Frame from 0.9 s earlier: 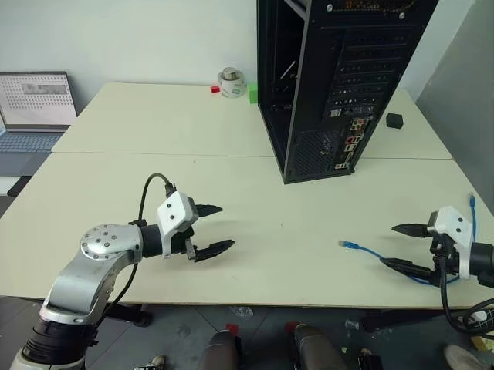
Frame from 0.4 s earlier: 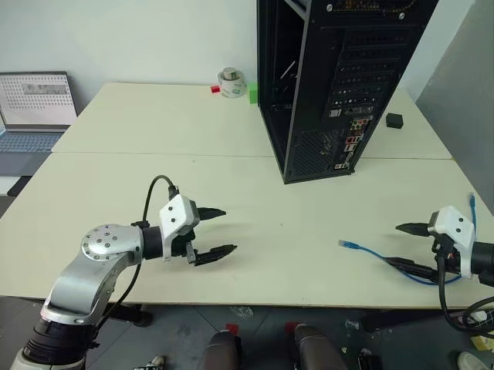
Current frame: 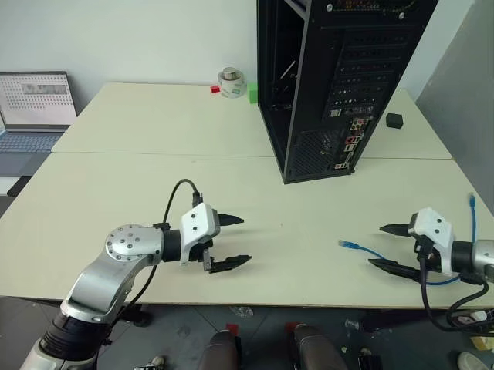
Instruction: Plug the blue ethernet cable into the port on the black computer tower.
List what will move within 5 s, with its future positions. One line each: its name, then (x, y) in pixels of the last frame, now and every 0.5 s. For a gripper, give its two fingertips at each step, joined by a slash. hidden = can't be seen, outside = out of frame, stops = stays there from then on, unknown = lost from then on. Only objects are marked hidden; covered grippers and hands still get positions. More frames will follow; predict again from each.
blue ethernet cable: (428, 259) (428, 259) (414, 254) (384, 243) (370, 241) (366, 241) (364, 241) (363, 244) (363, 244) (361, 242) (361, 240)
left gripper: (245, 221)/(252, 257) (253, 225)/(259, 263) (258, 223)/(264, 262) (263, 218)/(268, 254) (268, 218)/(271, 246) (269, 224)/(271, 239) (269, 228)/(271, 235) (271, 232)/(272, 239) (271, 231)/(271, 239) (272, 225)/(268, 234) (272, 220)/(268, 230)
right gripper: (379, 229)/(368, 260) (369, 238)/(363, 258) (348, 238)/(346, 249) (313, 229)/(312, 234) (297, 227)/(296, 230) (292, 227)/(291, 230) (289, 228)/(288, 232) (289, 224)/(287, 240) (290, 220)/(284, 253) (288, 219)/(282, 244) (279, 221)/(274, 236)

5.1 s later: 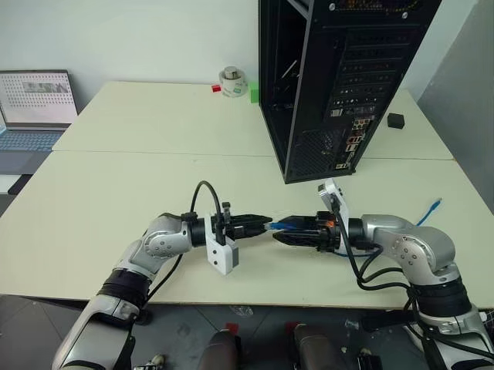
blue ethernet cable: (360, 240) (356, 243) (358, 244) (379, 230) (398, 216) (401, 213) (399, 212) (398, 212) (395, 211) (393, 210) (398, 214)
left gripper: (272, 219)/(268, 229) (271, 219)/(266, 226) (266, 217)/(265, 229) (273, 191)/(282, 208) (285, 167)/(306, 184) (289, 162)/(312, 180) (289, 162)/(312, 180) (289, 162)/(312, 180) (289, 162)/(312, 180) (288, 163)/(311, 181) (286, 162)/(302, 181)
right gripper: (277, 222)/(272, 235) (276, 224)/(273, 230) (284, 217)/(283, 222) (320, 182)/(318, 186) (352, 151)/(349, 155) (359, 143)/(355, 146) (356, 143)/(352, 147) (354, 142)/(350, 146) (350, 140)/(347, 144) (349, 140)/(345, 143) (361, 148)/(347, 160)

